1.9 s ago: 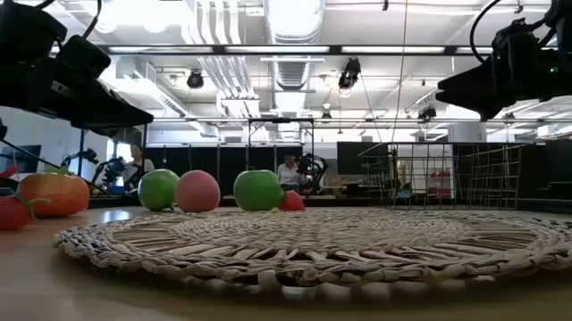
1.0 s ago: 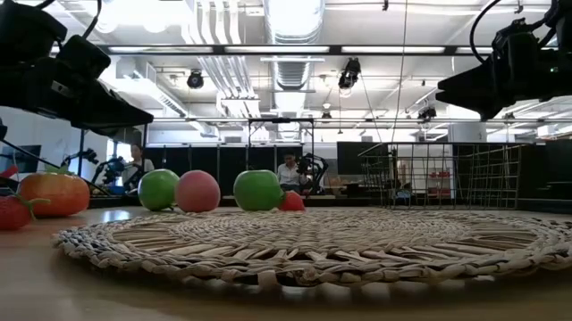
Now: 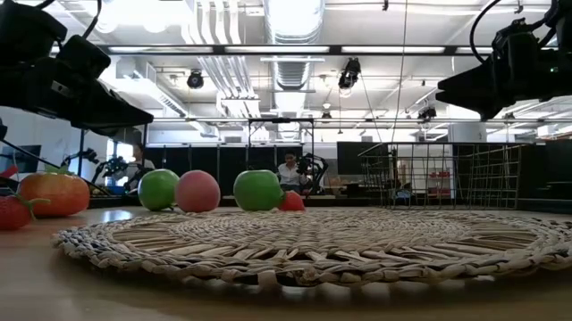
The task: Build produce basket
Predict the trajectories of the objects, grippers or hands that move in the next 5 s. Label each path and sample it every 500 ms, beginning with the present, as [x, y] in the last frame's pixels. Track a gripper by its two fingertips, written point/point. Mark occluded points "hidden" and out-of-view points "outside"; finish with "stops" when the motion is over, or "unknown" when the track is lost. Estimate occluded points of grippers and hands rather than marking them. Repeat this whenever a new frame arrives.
robot's right gripper: [435, 100]/[434, 107] [435, 99]/[434, 108] [432, 73]/[432, 95] [422, 81]/[427, 101] [425, 26]/[424, 49] outside/[375, 14] [371, 55]/[377, 66] [406, 118]/[405, 117] [407, 146]/[404, 140] [399, 150]/[399, 150] [394, 135]/[394, 135]

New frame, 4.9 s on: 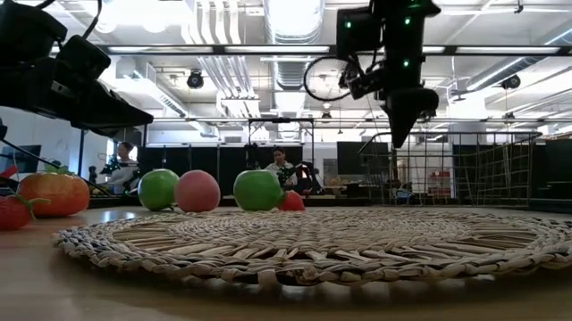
wire basket: [450, 171] [430, 145] [408, 122] [380, 111] [326, 104] [265, 104] [211, 109] [188, 119] [191, 113] [244, 133] [257, 138]
round woven placemat: [322, 243] [322, 243] [322, 242] [290, 249] [239, 259] [216, 263] [203, 266] [195, 267] [185, 263] stops
robot's right gripper: [396, 141]/[396, 141] [382, 86]/[382, 86] [354, 26]/[353, 26] [280, 16]/[280, 15] outside [127, 1]/[128, 1] outside [73, 99]/[111, 102] [211, 144]/[223, 137] [203, 93]/[216, 89] outside

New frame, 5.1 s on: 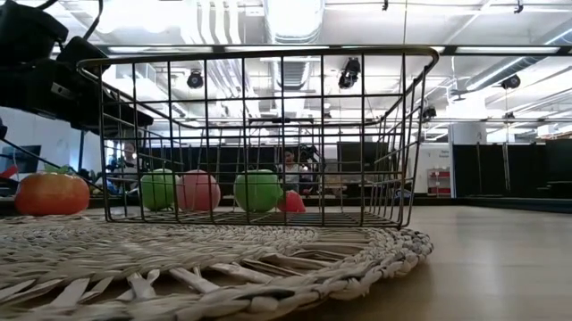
wire basket: [257, 138] [268, 141] [272, 147] [291, 152] [291, 152] [291, 152] [275, 131] [258, 109] [242, 106] [228, 109] [234, 116]
round woven placemat: [183, 264] [179, 259] [188, 255] [223, 244] [223, 244] [223, 244] [227, 249] [230, 254] [228, 253] [223, 250] [225, 248]
red strawberry: [291, 202] [291, 202] [291, 202] [290, 202] [290, 202] [290, 202] [296, 202] [303, 202] stops
robot's right gripper: outside [90, 146]/[91, 146] [227, 241]/[227, 241] [352, 181]/[352, 181] [284, 23]/[284, 24] [294, 108]/[291, 107] [296, 114]/[296, 114] [269, 22]/[269, 22] outside [215, 37]/[215, 37] [265, 69]/[267, 67]

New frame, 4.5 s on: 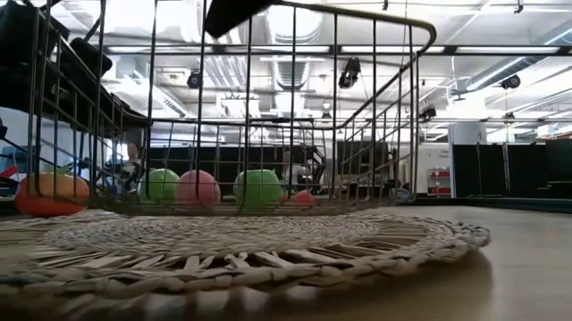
wire basket: [228, 109] [234, 116] [239, 122] [245, 129] stops
robot's right gripper: [215, 37]/[215, 37] [265, 69]/[267, 67] outside [309, 113]/[309, 114] [355, 218]/[355, 218] [416, 152]/[416, 152] outside outside outside outside outside

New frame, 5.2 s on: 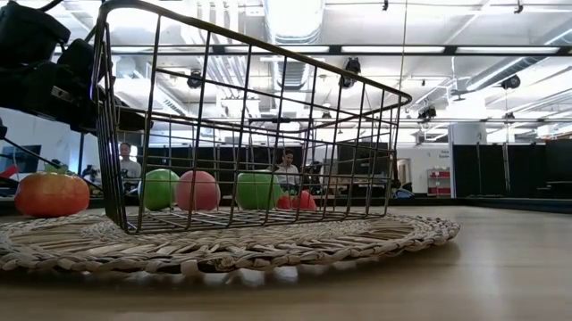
wire basket: [248, 132] [250, 127] [252, 122] [254, 118] [247, 126] stops
red mango: hidden hidden hidden [278, 133] [305, 183] [324, 186] stops
robot's right gripper: outside [241, 75]/[263, 78] [254, 138]/[280, 136] [255, 142]/[284, 140] [249, 141]/[281, 137] [251, 99]/[276, 97] [407, 73]/[410, 71] outside outside outside outside

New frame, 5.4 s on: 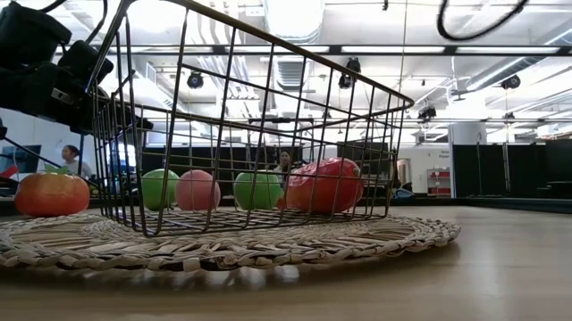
wire basket: [247, 128] [247, 128] [247, 128] [247, 128] [247, 128] [247, 128] [247, 128] [253, 130] [263, 132] [278, 136] [295, 139]
red mango: [324, 186] [324, 186] [324, 186] [324, 186] [324, 186] [324, 186] [324, 186] [329, 186] [338, 186] [349, 187] [362, 187]
watermelon slice: hidden hidden hidden hidden [559, 169] [438, 104] [317, 38] [271, 61] [276, 142] [291, 179] [308, 196]
robot's right gripper: outside outside outside outside outside outside/[474, 11] outside/[322, 17] [245, 106]/[252, 119] [263, 152]/[271, 159] [285, 165]/[295, 170] [299, 161]/[310, 164]

